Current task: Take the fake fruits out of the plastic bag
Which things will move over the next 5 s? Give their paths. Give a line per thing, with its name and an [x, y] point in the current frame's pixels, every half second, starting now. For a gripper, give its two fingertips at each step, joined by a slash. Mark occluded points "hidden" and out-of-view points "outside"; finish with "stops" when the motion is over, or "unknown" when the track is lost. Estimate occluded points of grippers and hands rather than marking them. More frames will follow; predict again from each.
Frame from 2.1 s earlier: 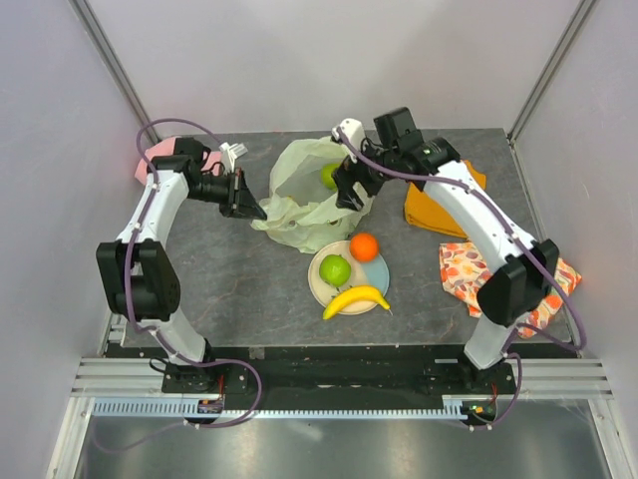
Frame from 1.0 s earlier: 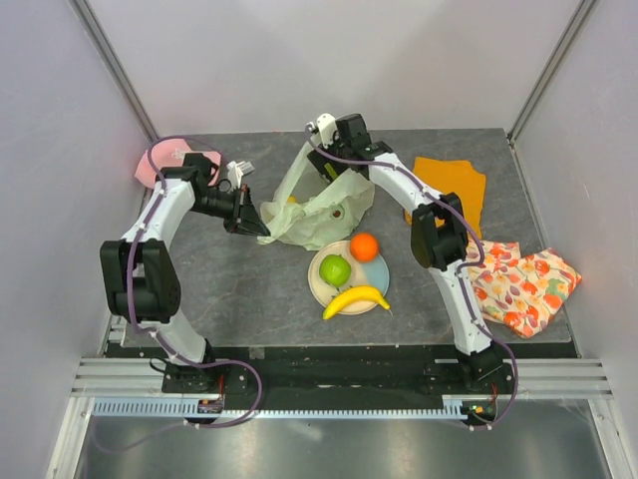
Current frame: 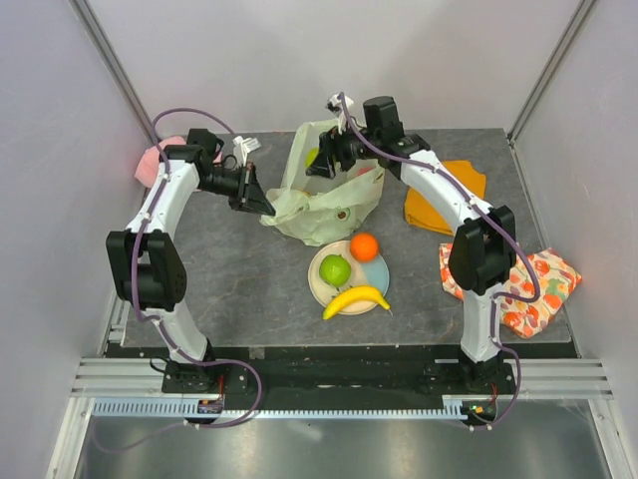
pale green plastic bag: [324, 188] [324, 182] [324, 181] [324, 181] [324, 181] [324, 181] [324, 181] [324, 182] [329, 189] [330, 174] [331, 146]
green pear: [318, 161] [325, 178] [376, 235] [385, 261] [377, 260] [373, 263] [371, 269] stops
orange fruit: [364, 246] [364, 246] [364, 246] [363, 246] [344, 243] [334, 247] stops
robot's left gripper: [275, 213]/[275, 213] [274, 204]/[274, 204] [274, 204]/[274, 204] [273, 207]/[273, 207] [272, 210]/[272, 210] [272, 210]/[272, 210] [272, 210]/[272, 210] [275, 214]/[275, 214] [274, 224]/[274, 224] [277, 164]/[277, 164] [272, 104]/[272, 104]
robot's right gripper: [308, 172]/[323, 160] [312, 183]/[324, 175] [372, 254]/[383, 232] [371, 274]/[385, 258] [364, 270]/[379, 256] [358, 272]/[376, 255] [360, 223]/[377, 199] [313, 202]/[325, 188] [341, 233]/[355, 216] [350, 167]/[370, 154] [358, 115]/[384, 101]

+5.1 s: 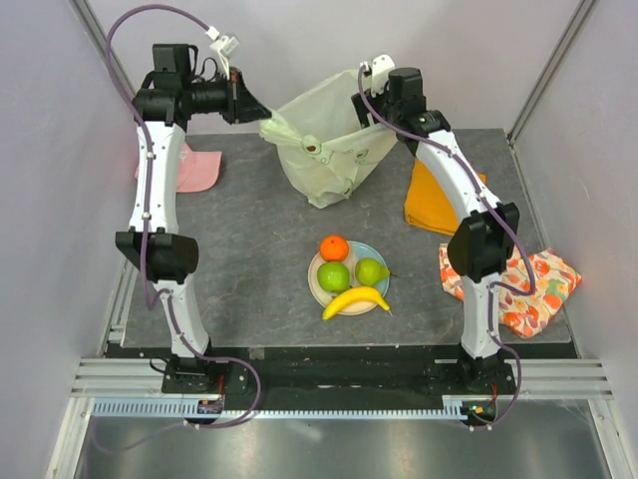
pale green plastic bag: [331, 139] [349, 190] [347, 178] [349, 174] [350, 172] [353, 170] [372, 166] [378, 169] [374, 167] [375, 170] [379, 163]
pink peach: hidden hidden hidden [377, 174] hidden hidden [369, 150] [359, 180] [353, 177] [356, 164] [356, 228]
yellow mango: hidden [325, 172] [325, 177] [328, 178] [330, 178] [334, 177] [350, 179] [348, 186] [350, 186] stops
green grape bunch: hidden [348, 184] [347, 182] [347, 180] [347, 176] [349, 174] [374, 181] [377, 191] hidden [387, 186] [388, 184]
dark purple plum: hidden [335, 191] [330, 189] [332, 189] [332, 189] [331, 188] hidden [361, 198] hidden [360, 199] hidden
robot's left gripper: [273, 114]/[273, 114] [282, 225]/[282, 225] [287, 200]/[287, 200] [296, 208]/[296, 208] [299, 218]/[299, 218] [305, 225]/[305, 225] [308, 218]/[308, 218] [311, 204]/[311, 204] [315, 195]/[315, 195] stops
robot's right gripper: [361, 120]/[387, 106] [373, 234]/[394, 220] [358, 187]/[381, 174] [360, 185]/[385, 172] [368, 169]/[393, 158] [361, 168]/[379, 160] [363, 166]/[379, 160] [357, 187]/[371, 184] [346, 206]/[363, 198] [360, 164]/[377, 141] [362, 252]/[368, 229]

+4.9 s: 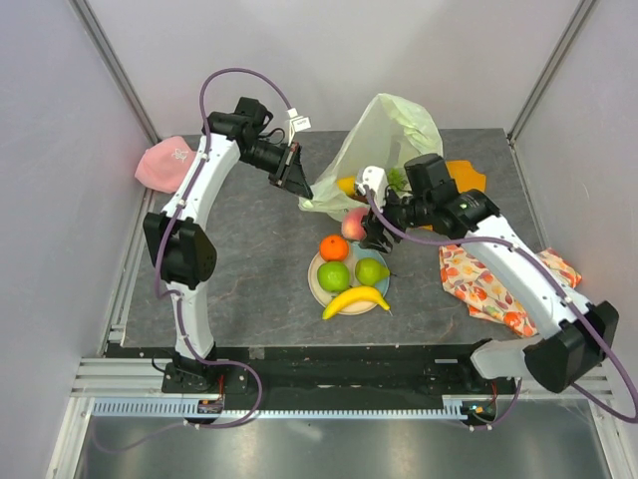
pale green plastic bag: [379, 163] [379, 163] [374, 163] [371, 162] [371, 163] [371, 163] [371, 164] [372, 165] [372, 171] [371, 183] [368, 187]
pink peach: [357, 224] [355, 237] [361, 235] [360, 244] [359, 247] [363, 248] [363, 243] stops
robot's left gripper: [313, 196]/[313, 196] [311, 197]/[311, 197] [309, 197]/[309, 197] [309, 195]/[309, 195] [308, 196]/[308, 196] [308, 198]/[308, 198] [311, 195]/[311, 195] [312, 194]/[312, 194] [310, 215]/[310, 215] [309, 226]/[309, 226] [308, 228]/[308, 228]
robot's right gripper: [361, 243]/[368, 220] [362, 251]/[368, 232] [371, 245]/[369, 226] [373, 253]/[365, 235] [372, 259]/[361, 237] [374, 258]/[363, 234] [391, 247]/[381, 220] [378, 233]/[376, 222] [362, 180]/[366, 161] [361, 218]/[365, 211] [355, 198]/[375, 180]

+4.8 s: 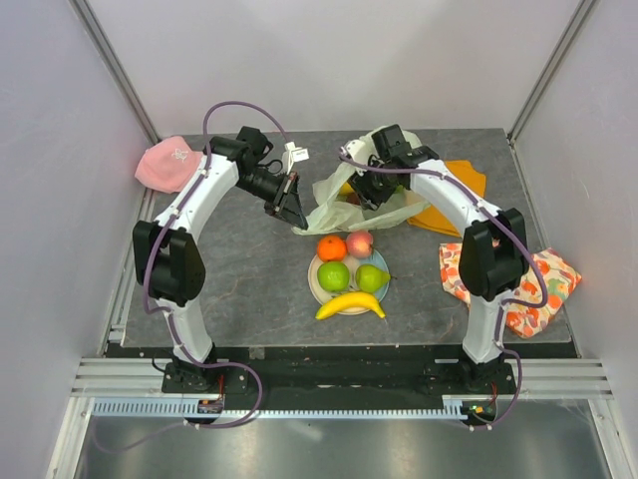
yellow mango: [352, 188] [350, 189] [349, 190] [349, 188] [353, 188] [365, 195] [370, 203] hidden hidden hidden [357, 199]
green grape bunch: [391, 188] [387, 189] [384, 189] [382, 189] [385, 191] [395, 197] [392, 212] hidden hidden hidden [369, 204]
robot's left gripper: [308, 227]/[308, 227] [308, 228]/[308, 228] [308, 228]/[308, 228] [309, 224]/[309, 224] [311, 214]/[311, 214] [319, 196]/[319, 196] [323, 189]/[323, 189] [312, 179]/[312, 179] [315, 187]/[315, 187] [307, 151]/[307, 151] [297, 191]/[297, 191]
robot's right gripper: [363, 208]/[372, 197] [349, 198]/[368, 182] [346, 195]/[364, 180] [339, 193]/[356, 177] [352, 190]/[364, 178] [372, 199]/[385, 187] [381, 206]/[391, 193] [381, 202]/[386, 196] [361, 211]/[366, 207] [359, 160]/[367, 154] [349, 216]/[365, 204]

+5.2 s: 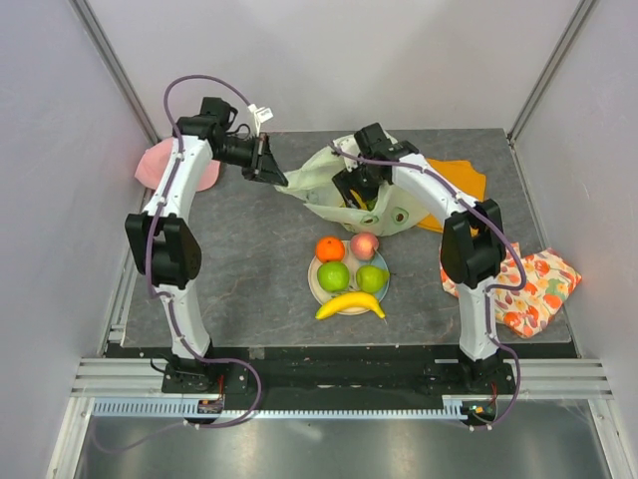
pale green plastic bag: [363, 186] [347, 179] [346, 183] [345, 182] [347, 180] [347, 182] [347, 194] [347, 194] [345, 190] [345, 188] [343, 183]
yellow mango: [357, 199] hidden hidden hidden [347, 176] [340, 172] [344, 235] [337, 200] [347, 247] [350, 257] [350, 255]
green grape bunch: [369, 204] hidden hidden hidden hidden hidden hidden [339, 219] [349, 270] [356, 286] [354, 283]
green apple: [333, 276] [333, 276] [333, 276] [333, 276] [333, 276] [333, 276] [333, 276] [333, 276] [333, 276] [330, 277] [320, 277]
robot's left gripper: [288, 183]/[288, 183] [265, 162]/[265, 162] [269, 174]/[269, 174] [269, 174]/[269, 174] [268, 170]/[268, 170] [269, 167]/[269, 167] stops
robot's right gripper: [349, 210]/[369, 196] [347, 187]/[365, 172] [338, 216]/[356, 199] [339, 211]/[351, 199] [335, 183]/[346, 170] [326, 185]/[335, 168] [334, 244]/[342, 231] [328, 207]/[334, 190] [336, 253]/[342, 243] [337, 258]/[347, 253] [338, 256]/[353, 251]

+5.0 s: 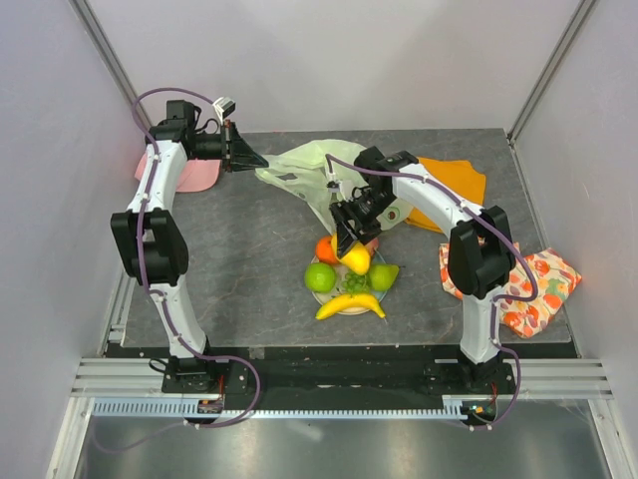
pale green plastic bag: [343, 184] [343, 180] [348, 183] [353, 186] [349, 178] [344, 181] [345, 177] [354, 164] [355, 153] stops
dark purple plum: hidden hidden hidden hidden [344, 185] [342, 186] [347, 181] [355, 180] [342, 218] [349, 234] [352, 241]
robot's left gripper: [268, 164]/[268, 164] [268, 165]/[268, 165] [271, 170]/[271, 170] [285, 181]/[285, 181] [284, 185]/[284, 185] [302, 216]/[302, 216] [303, 223]/[303, 223] [306, 200]/[306, 200] [308, 180]/[308, 180] stops
robot's right gripper: [338, 256]/[352, 251] [336, 252]/[356, 245] [339, 215]/[358, 205] [324, 202]/[339, 194] [336, 195]/[358, 185] [335, 188]/[358, 180] [323, 185]/[339, 181] [350, 169]/[364, 169] [335, 210]/[343, 203] [344, 237]/[352, 226] [349, 244]/[356, 234]

